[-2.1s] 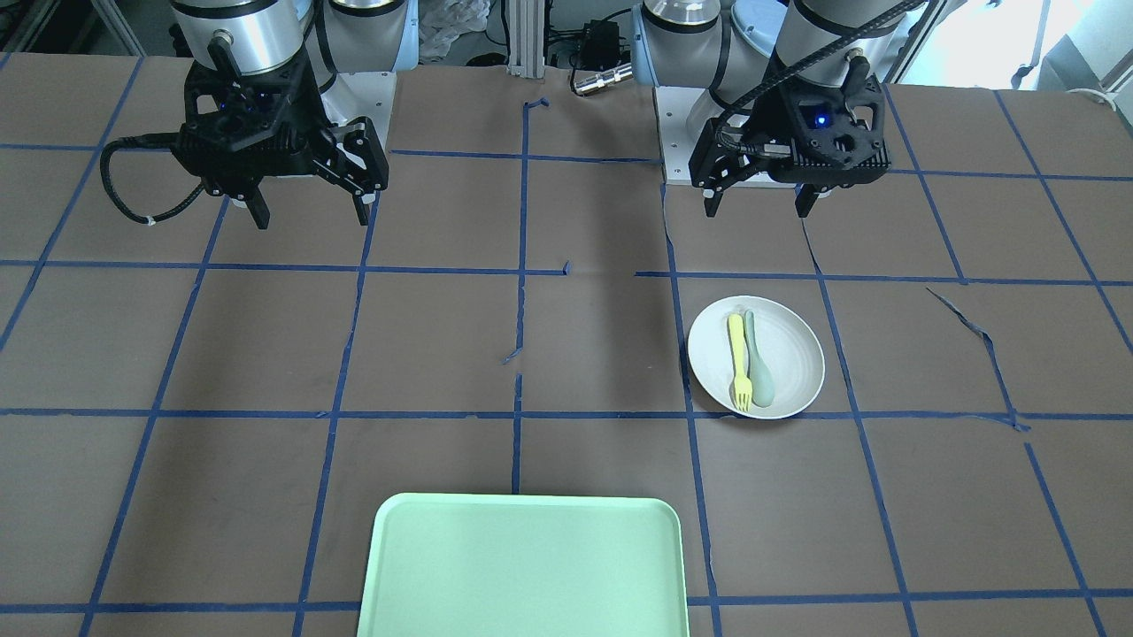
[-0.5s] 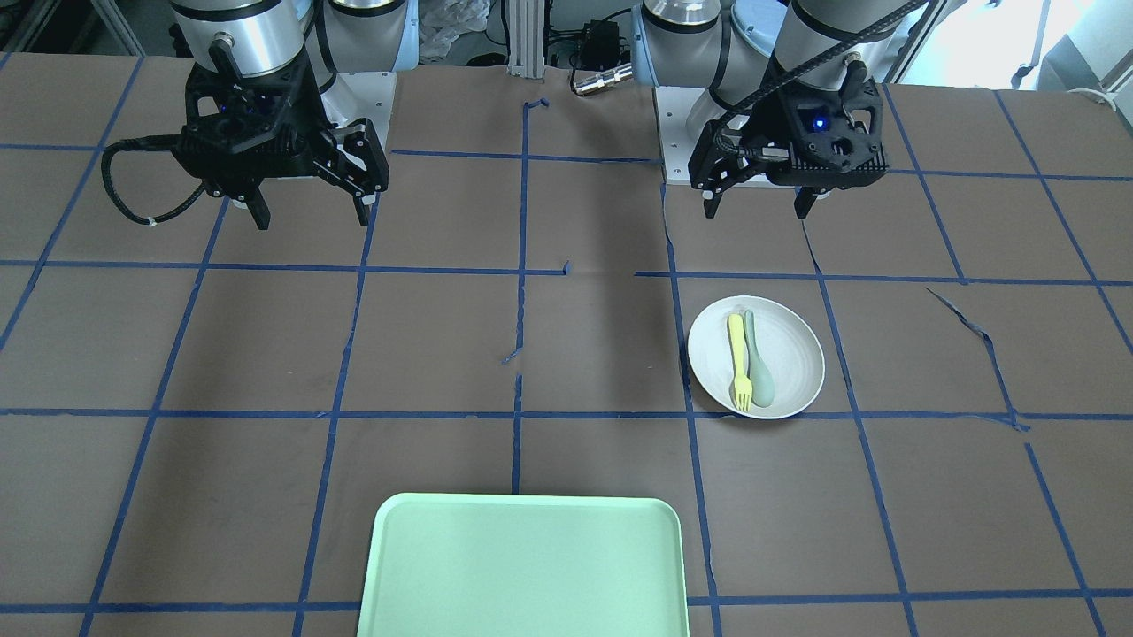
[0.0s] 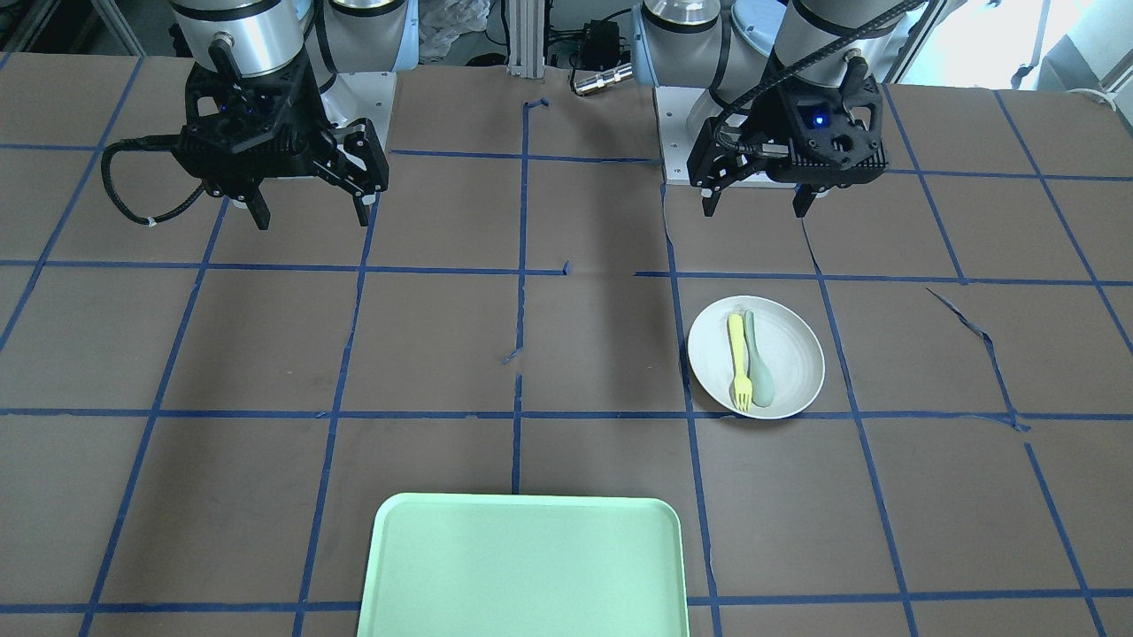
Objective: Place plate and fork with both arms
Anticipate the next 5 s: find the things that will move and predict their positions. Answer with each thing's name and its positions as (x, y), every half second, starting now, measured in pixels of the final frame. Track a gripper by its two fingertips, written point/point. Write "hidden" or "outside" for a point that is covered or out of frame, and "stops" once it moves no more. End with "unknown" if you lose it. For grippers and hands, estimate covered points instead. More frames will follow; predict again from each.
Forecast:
white round plate: (756, 357) (756, 357) (756, 357) (756, 357) (756, 357) (756, 357) (757, 358) (757, 359) (759, 369) (762, 386) (726, 436)
yellow plastic fork: (738, 361) (738, 361) (738, 361) (738, 361) (738, 361) (738, 361) (739, 363) (740, 364) (741, 375) (743, 391) (707, 442)
pale green spoon: (758, 359) (758, 359) (758, 359) (758, 359) (758, 359) (758, 359) (758, 360) (759, 361) (761, 371) (764, 388) (728, 436)
robot's left gripper: (792, 213)/(709, 212) (793, 213)/(710, 213) (793, 214)/(711, 214) (817, 241)/(739, 242) (867, 311)/(802, 314) (854, 348)/(803, 352) (832, 352)/(798, 355) (815, 354)/(810, 354) (821, 357)/(817, 357) (824, 368)/(821, 368) (807, 403)/(805, 403)

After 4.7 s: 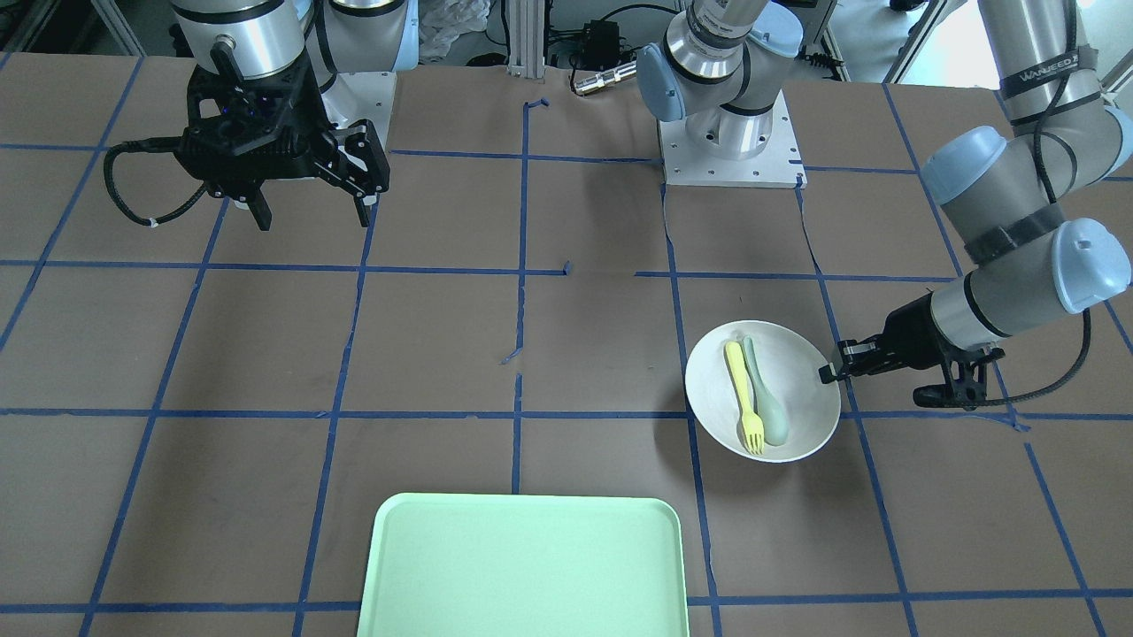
white round plate: (763, 391) (708, 456) (654, 522) (590, 566) (546, 583) (535, 588) stops
yellow plastic fork: (743, 396) (690, 462) (636, 528) (575, 573) (532, 590) (521, 597) stops
pale green spoon: (765, 393) (712, 455) (659, 518) (598, 561) (555, 580) (544, 588) stops
robot's left gripper: (823, 377)/(821, 377) (795, 423)/(792, 423) (738, 504)/(735, 504) (665, 568)/(662, 568) (619, 580)/(616, 580) (612, 587)/(609, 587) (613, 588)/(603, 588) (678, 554)/(619, 552) (789, 424)/(713, 422) (827, 282)/(743, 281) (805, 219)/(725, 222)

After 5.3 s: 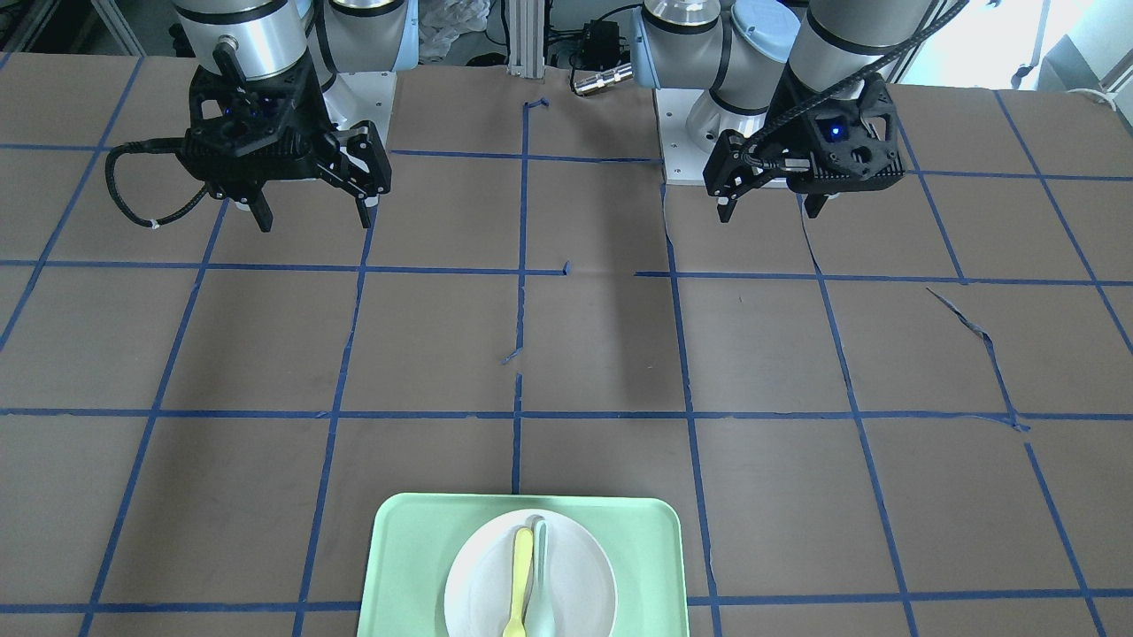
robot's right gripper: (366, 225)/(275, 228) (382, 295)/(289, 301) (461, 435)/(369, 443) (510, 546)/(431, 538) (531, 585)/(466, 576) (538, 576)/(490, 574) (535, 569)/(493, 569) (532, 570)/(497, 570) (528, 571)/(502, 571) (523, 572)/(507, 572) (510, 574)/(492, 575)

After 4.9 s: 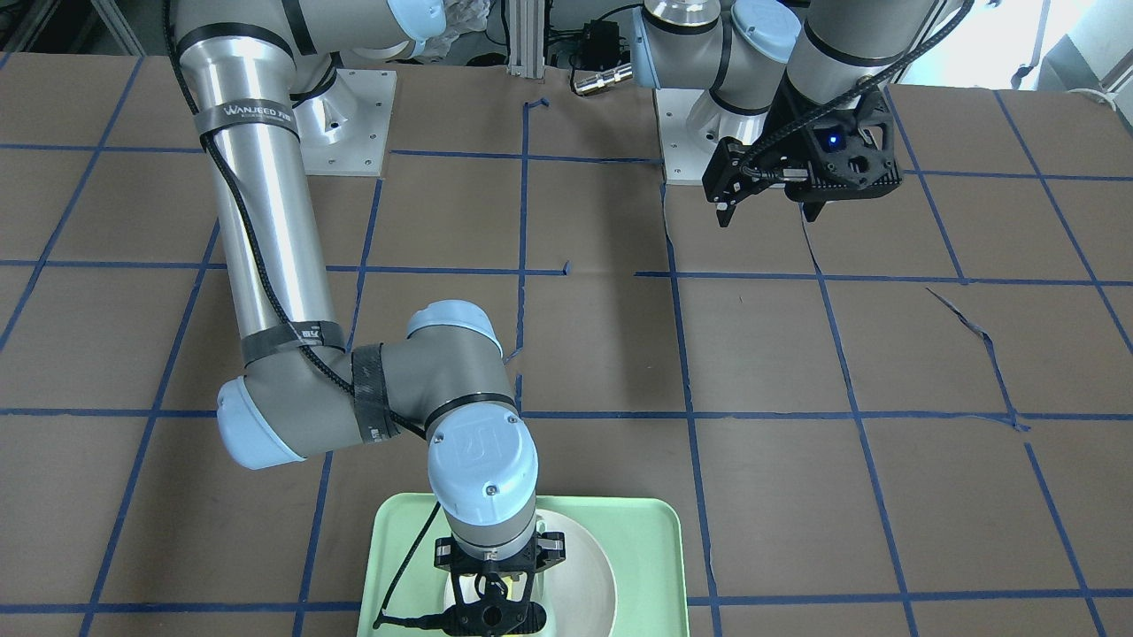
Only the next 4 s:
yellow plastic fork: (508, 593) hidden hidden hidden hidden (414, 603) stops
robot's right gripper: (515, 573)/(497, 573) (450, 592)/(432, 594) (428, 586)/(411, 587) (427, 575)/(409, 577) (423, 535)/(367, 542) (401, 342)/(318, 349) (387, 229)/(300, 235) (378, 223)/(285, 230) (384, 222)/(291, 228)

